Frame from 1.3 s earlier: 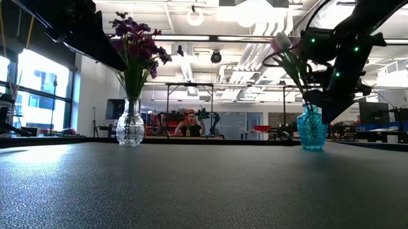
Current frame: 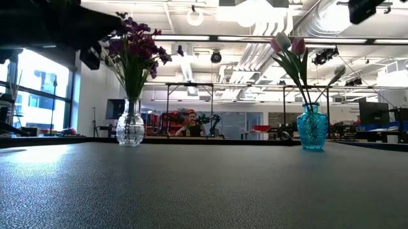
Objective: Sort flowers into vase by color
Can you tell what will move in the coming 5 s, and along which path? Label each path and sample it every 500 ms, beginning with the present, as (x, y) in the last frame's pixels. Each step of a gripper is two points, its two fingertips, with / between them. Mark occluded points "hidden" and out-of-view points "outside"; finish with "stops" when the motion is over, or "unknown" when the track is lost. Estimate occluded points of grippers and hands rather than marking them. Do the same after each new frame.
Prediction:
left gripper: (122, 26)/(122, 21) (120, 19)/(120, 15) (107, 10)/(107, 6) (97, 3)/(97, 0) (96, 24)/(96, 20) (100, 37)/(100, 32) (94, 45)/(94, 41) stops
right gripper: outside outside outside (330, 34)/(331, 30) (314, 62)/(316, 57) stops

